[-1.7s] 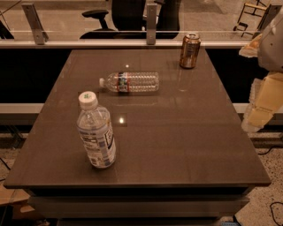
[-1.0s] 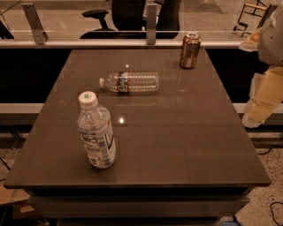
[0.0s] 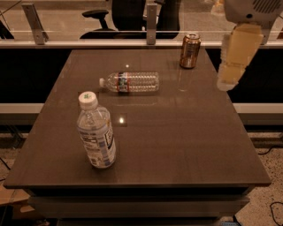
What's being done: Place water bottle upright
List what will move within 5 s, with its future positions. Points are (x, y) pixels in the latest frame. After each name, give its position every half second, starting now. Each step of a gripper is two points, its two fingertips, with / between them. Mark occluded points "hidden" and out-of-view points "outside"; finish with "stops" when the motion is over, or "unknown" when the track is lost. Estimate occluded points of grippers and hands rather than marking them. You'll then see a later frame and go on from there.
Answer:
robot gripper with yellow fingers: (224, 88)/(222, 75) (202, 83)/(200, 70) (180, 78)/(179, 65) (164, 74)/(163, 61) (161, 77)/(161, 61) (159, 80)/(158, 64) (154, 79)/(154, 63) (147, 78)/(147, 61) (142, 82)/(142, 63) (138, 86)/(137, 66) (135, 91)/(134, 71)

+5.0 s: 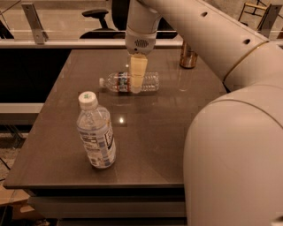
clear ribbed water bottle with red-edged label: (130, 82) (130, 82) (130, 82) (130, 82) (129, 86) (129, 85) (129, 85) (129, 84) (131, 79) (133, 72) (135, 66)
robot gripper with yellow fingers: (135, 91)/(134, 71) (131, 99)/(131, 76) (128, 104)/(129, 80) (127, 107)/(127, 83) (126, 106)/(127, 85) (126, 99)/(127, 85) (126, 96)/(126, 86) (126, 95)/(127, 85) (128, 90)/(128, 80) (129, 85)/(130, 74) (131, 79)/(131, 68)

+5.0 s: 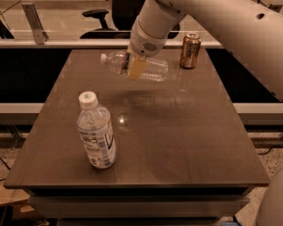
clear ribbed water bottle with red-edged label: (135, 66) (126, 61) (117, 60) (111, 62) (111, 61) (113, 60) (117, 56) (117, 57) (117, 60) (118, 62) (119, 66)
robot gripper with yellow fingers: (131, 79)/(131, 68) (122, 73)/(122, 63) (112, 72)/(113, 62) (106, 73)/(107, 62) (105, 72)/(107, 61) (106, 70)/(107, 58) (108, 66)/(109, 53) (107, 66)/(109, 53) (107, 68)/(110, 55) (107, 69)/(110, 57) (108, 72)/(111, 60)

